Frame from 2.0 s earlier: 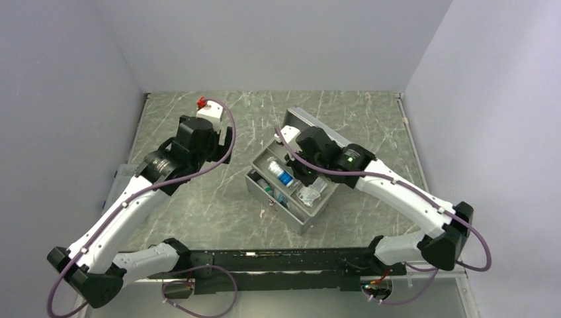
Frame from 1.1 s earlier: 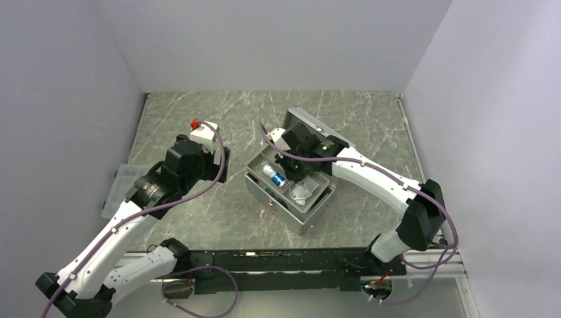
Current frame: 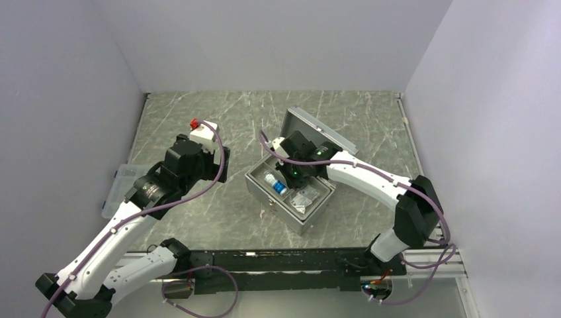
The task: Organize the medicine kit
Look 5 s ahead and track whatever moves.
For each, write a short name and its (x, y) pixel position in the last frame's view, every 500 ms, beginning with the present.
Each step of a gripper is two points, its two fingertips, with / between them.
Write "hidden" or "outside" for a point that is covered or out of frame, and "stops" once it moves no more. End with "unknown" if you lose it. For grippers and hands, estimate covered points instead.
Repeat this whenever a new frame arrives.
robot's left gripper: (199, 154)/(227, 162) (199, 154)/(227, 162) (199, 154)/(227, 162) (198, 155)/(227, 163) (198, 155)/(227, 163) (198, 154)/(226, 162) (201, 158)/(229, 165) (215, 177)/(240, 181) (216, 182)/(242, 185) (226, 185)/(250, 188) (247, 163)/(269, 166)
robot's right gripper: (289, 186)/(289, 186) (288, 187)/(288, 187) (290, 184)/(290, 184) (290, 184)/(290, 184) (284, 186)/(290, 181) (285, 172)/(294, 166) (304, 132)/(320, 126) (349, 115)/(355, 115) (339, 123)/(350, 123) (335, 123)/(346, 123) (329, 125)/(337, 124)

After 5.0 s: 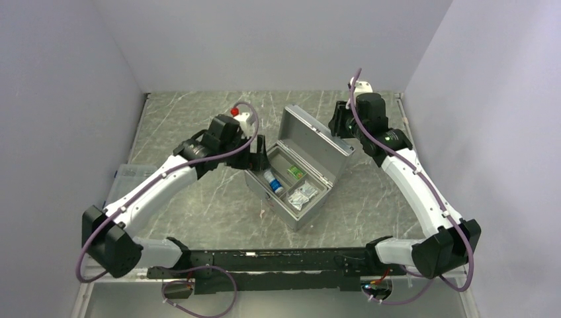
grey metal case with hinged lid: (298, 168) (295, 172) (292, 176) (290, 181) stops
robot's left gripper: (247, 163)/(270, 166) (257, 149)/(280, 151) (249, 152)/(273, 155) (241, 163)/(264, 167) (235, 171)/(259, 175) (228, 177)/(252, 179) (232, 206)/(253, 206) (253, 214)/(262, 213) (265, 206)/(265, 206) stops
robot's right gripper: (329, 125)/(337, 124) (320, 131)/(327, 130) (309, 144)/(316, 142) (302, 151)/(309, 149) (299, 162)/(306, 159) (295, 170)/(303, 166) (295, 175)/(301, 172) (297, 178)/(301, 175) (299, 180)/(304, 177) stops

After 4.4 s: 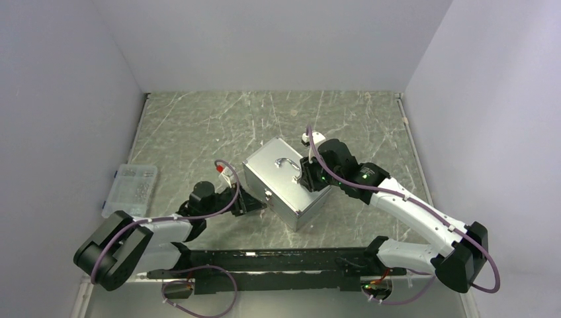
robot's left gripper: (263, 206)/(266, 205) (262, 201)/(265, 199) (264, 199)/(266, 198) (263, 195)/(264, 194) (263, 199)/(264, 199) (260, 200)/(263, 199) (264, 190)/(267, 190) (269, 192)/(269, 193) (270, 194)/(270, 196) stops

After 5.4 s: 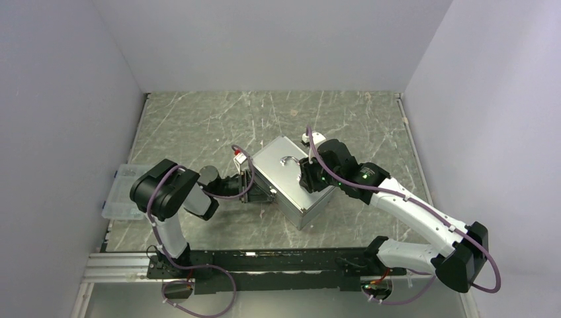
robot's right gripper: (300, 183)/(307, 179) (300, 183)/(307, 179) (301, 184)/(307, 180) (301, 184)/(307, 180) (300, 184)/(307, 180) (296, 190)/(302, 186) (276, 199)/(281, 194) (269, 193)/(289, 175) (275, 194)/(295, 175) (278, 198)/(298, 179) (280, 197)/(300, 178)

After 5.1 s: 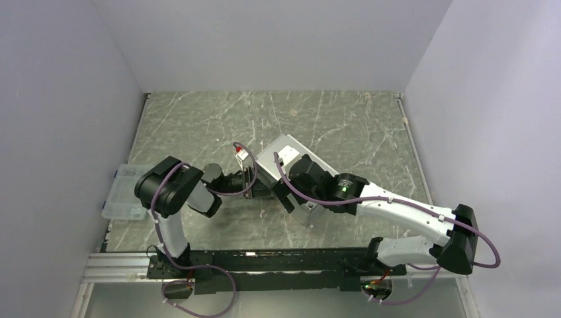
robot's left gripper: (276, 193)/(277, 194) (277, 191)/(279, 191) (281, 191)/(280, 193) (284, 197)/(283, 201) (286, 194)/(284, 199) (287, 191)/(285, 196) (287, 184)/(285, 192) (278, 186)/(278, 192) stops
robot's right gripper: (282, 198)/(302, 179) (284, 199)/(304, 180) (284, 199)/(305, 181) (286, 199)/(307, 181) (290, 198)/(312, 182) (291, 195)/(314, 180) (287, 188)/(311, 175) (287, 187)/(311, 174) (291, 180)/(317, 169) stops

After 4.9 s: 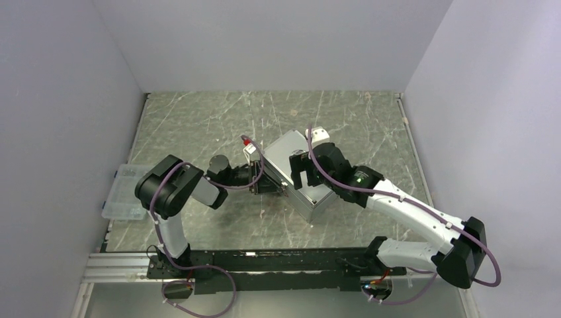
robot's left gripper: (281, 187)/(283, 190) (285, 188)/(285, 190) (285, 188)/(285, 189) (285, 188)/(285, 190) (284, 189)/(284, 191) (285, 187)/(284, 191) (285, 187)/(284, 190) (286, 188)/(285, 191) (285, 189)/(285, 190) (290, 196)/(291, 200) (287, 194)/(291, 199)

